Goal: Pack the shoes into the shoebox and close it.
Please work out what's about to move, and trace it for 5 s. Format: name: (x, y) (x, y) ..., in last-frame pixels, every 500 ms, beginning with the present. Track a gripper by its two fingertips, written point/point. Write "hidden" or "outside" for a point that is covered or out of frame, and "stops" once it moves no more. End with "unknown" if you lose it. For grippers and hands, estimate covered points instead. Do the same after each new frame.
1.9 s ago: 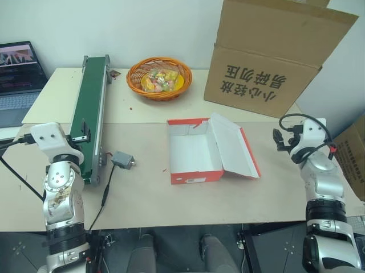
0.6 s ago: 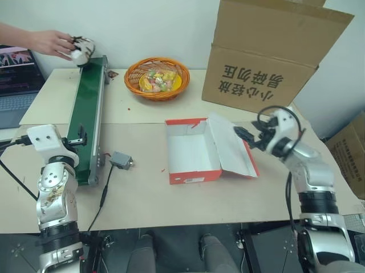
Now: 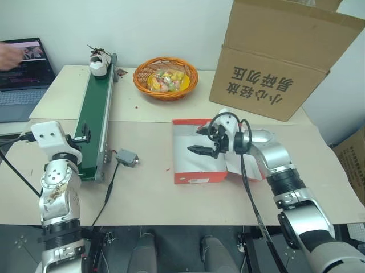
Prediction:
white and brown sneaker: (100, 64) (96, 77) (92, 93) (89, 107) (88, 103) (87, 99) (153, 90) (176, 100) (180, 99) (184, 96) (183, 93)
left gripper: (51, 126)/(85, 121) (55, 137)/(88, 134) (64, 139)/(97, 138) (61, 135)/(93, 134) (67, 122)/(94, 122) (74, 108)/(95, 111) (132, 95)/(151, 110) (155, 105)/(173, 120) (160, 105)/(178, 121) (163, 103)/(180, 119) (161, 101)/(181, 116)
right gripper: (187, 148)/(196, 131) (186, 147)/(195, 130) (187, 144)/(197, 128) (189, 143)/(199, 128) (190, 140)/(202, 125) (192, 138)/(205, 123) (198, 120)/(207, 125) (190, 104)/(196, 119) (185, 96)/(189, 110) (181, 93)/(185, 104) (179, 90)/(183, 100)

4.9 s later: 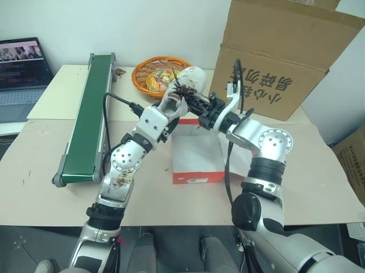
white and brown sneaker: (183, 93) (185, 93) (201, 104) (214, 119) (216, 135) (215, 146) (215, 150) (212, 153) (209, 156) stops
left gripper: (161, 101)/(180, 117) (160, 98)/(187, 115) (155, 99)/(181, 116) (152, 101)/(176, 117) (153, 102)/(177, 118) (154, 103)/(178, 119) (153, 104)/(177, 119) (152, 103)/(177, 118) (133, 103)/(160, 116) (90, 106)/(121, 113) (50, 111)/(86, 113)
right gripper: (179, 90)/(182, 100) (180, 90)/(184, 99) (195, 105)/(198, 111) (206, 121)/(209, 125) (208, 132)/(210, 136) (207, 144)/(209, 147) (203, 144)/(208, 150) (198, 128)/(203, 127) (203, 106)/(210, 102) (220, 100)/(236, 98) (232, 100)/(254, 96)

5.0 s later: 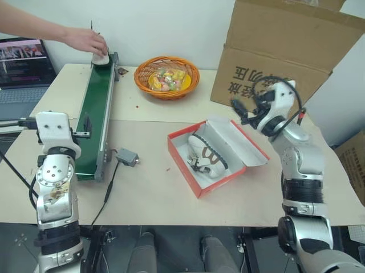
white and brown sneaker: (100, 51) (98, 65) (96, 79) (94, 96) (89, 115) (88, 128) (87, 138) (86, 127) (130, 104) (158, 92) (154, 89)
left gripper: (50, 111)/(86, 113) (55, 119)/(90, 120) (60, 127)/(94, 128) (63, 132)/(97, 133) (62, 130)/(96, 131) (67, 135)/(96, 137) (73, 143)/(96, 146) (74, 133)/(96, 135) (117, 114)/(138, 119) (143, 103)/(165, 109) (142, 101)/(164, 106)
right gripper: (232, 100)/(254, 96) (212, 115)/(230, 106) (192, 131)/(207, 117) (176, 143)/(188, 125) (176, 141)/(188, 124) (179, 131)/(192, 114) (182, 118)/(196, 101) (182, 114)/(197, 98) (178, 114)/(186, 110) (171, 106)/(178, 113) (158, 90)/(168, 103)

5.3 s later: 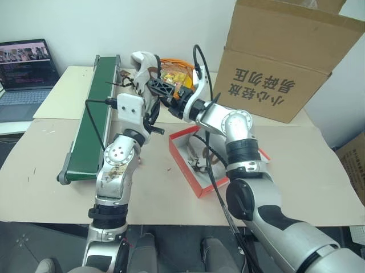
white and brown sneaker: (146, 84) (144, 85) (145, 85) (145, 85) (159, 81) (194, 68) (211, 95) (204, 146) (200, 142) (196, 142) (190, 156)
left gripper: (137, 96)/(159, 100) (135, 96)/(157, 101) (135, 96)/(157, 101) (135, 96)/(156, 101) (136, 101)/(169, 109) (150, 100)/(173, 109) (98, 106)/(131, 107) (89, 107)/(120, 111) (131, 121)/(148, 139) (137, 126)/(152, 145) (141, 131)/(155, 151)
right gripper: (147, 83)/(158, 97) (144, 84)/(155, 97) (149, 86)/(155, 93) (149, 87)/(155, 93) (163, 81)/(168, 87) (196, 67)/(199, 73) (215, 93)/(218, 97) (206, 140)/(209, 144) (202, 134)/(205, 138) (195, 133)/(198, 137) (190, 147)/(193, 150)

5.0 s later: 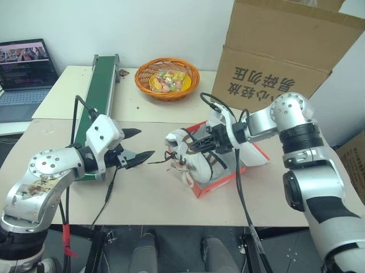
white and brown sneaker: (207, 156) (207, 156) (207, 156) (208, 157) (208, 157) (209, 155) (213, 150) (214, 150) (215, 150) (210, 149) (211, 145)
white and brown sneaker: (190, 156) (190, 155) (190, 152) (191, 156) (191, 160) (192, 160) (196, 155) (197, 155) (198, 155) (194, 154) (196, 151)
red shoebox with hinged lid: (215, 155) (215, 155) (215, 155) (214, 156) (213, 158) (213, 156) (216, 151) (217, 151) (218, 151) (213, 150) (215, 146)
left gripper: (141, 131)/(155, 151) (143, 133)/(157, 153) (144, 134)/(158, 155) (142, 132)/(156, 151) (139, 129)/(155, 148) (138, 127)/(154, 146) (139, 125)/(155, 144) (141, 123)/(157, 142) (159, 133)/(173, 151) (171, 144)/(183, 163) (174, 145)/(186, 164)
right gripper: (190, 147)/(193, 150) (191, 146)/(194, 150) (190, 144)/(194, 148) (191, 149)/(194, 152) (191, 154)/(194, 157) (192, 151)/(196, 151) (197, 139)/(200, 136) (197, 100)/(200, 102) (245, 125)/(247, 127) (263, 161)/(265, 162) (248, 147)/(250, 147)

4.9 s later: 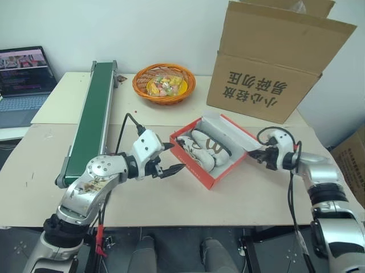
white and brown sneaker: (212, 148) (211, 135) (213, 148) (208, 147) (206, 145) (205, 144) hidden hidden hidden hidden hidden
white and brown sneaker: (196, 154) (193, 141) (199, 153) (193, 152) (194, 152) (194, 151) hidden hidden hidden hidden hidden
red shoebox with hinged lid: (214, 149) (218, 132) (216, 148) (210, 147) (214, 134) (210, 137) (206, 149) stops
left gripper: (175, 145)/(186, 164) (173, 143)/(185, 162) (173, 142)/(185, 162) (172, 138)/(183, 158) (171, 137)/(181, 157) (170, 137)/(182, 157) (171, 137)/(184, 157) (168, 135)/(181, 154) (165, 133)/(179, 151) (135, 130)/(161, 140) (114, 122)/(143, 128)
right gripper: (248, 153)/(249, 152) (252, 121)/(254, 123) (252, 126)/(254, 127) (249, 162)/(251, 160) (247, 133)/(249, 134) (234, 121)/(236, 122) (192, 129)/(194, 128) (213, 117)/(215, 117) (240, 93)/(242, 94) (250, 135)/(262, 133) (250, 132)/(272, 129)

